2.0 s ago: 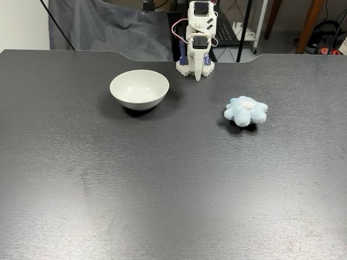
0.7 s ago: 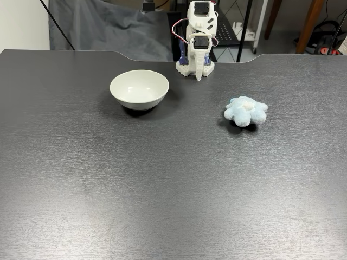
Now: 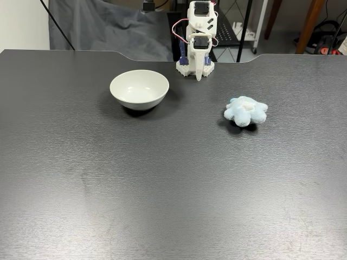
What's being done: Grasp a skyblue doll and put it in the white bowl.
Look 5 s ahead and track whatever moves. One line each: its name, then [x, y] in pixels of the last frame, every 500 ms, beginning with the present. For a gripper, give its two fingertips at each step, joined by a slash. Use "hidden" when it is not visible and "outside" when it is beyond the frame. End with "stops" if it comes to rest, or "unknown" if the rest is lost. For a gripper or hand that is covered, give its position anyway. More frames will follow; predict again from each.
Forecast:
gripper: [198, 82]/[198, 81] [198, 81]/[198, 81] [203, 36]/[204, 32] outside outside outside [269, 10]/[273, 6] [266, 34]/[270, 33] [262, 42]/[275, 40] [248, 52]/[288, 71] [239, 66]/[270, 98]

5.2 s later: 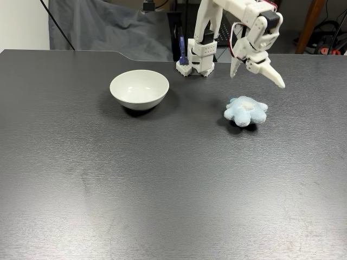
sky-blue plush doll: [246, 111] [246, 111] [246, 111] [246, 111] [246, 111] [241, 105] [246, 93] [224, 76] [181, 59] [151, 45] [141, 36]
gripper: [237, 70]/[269, 102] [242, 79]/[277, 111] [238, 89]/[268, 125] [230, 95]/[254, 134] [229, 97]/[251, 135] [227, 105]/[233, 115] [231, 102]/[236, 108] [242, 78]/[248, 81] [186, 68]/[186, 70] [135, 50]/[130, 50] [135, 42]/[129, 42]

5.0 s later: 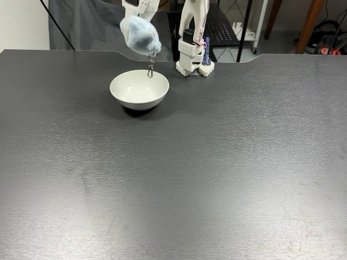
sky-blue plush doll: [141, 36] [148, 28] [149, 25] [149, 28] [142, 52] [133, 81] [131, 87] stops
gripper: [135, 42]/[129, 42] [141, 36]/[136, 34] [143, 33]/[137, 31] [143, 33]/[137, 32] [142, 41]/[135, 41] [145, 39]/[118, 39] [153, 28]/[125, 20] outside [204, 14]/outside [202, 34]/[202, 34] [200, 54]/[200, 54]

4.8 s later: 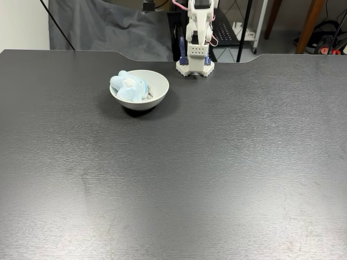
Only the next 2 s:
gripper: [200, 46]/[200, 46] [198, 68]/[198, 68] [197, 81]/[197, 81] stops

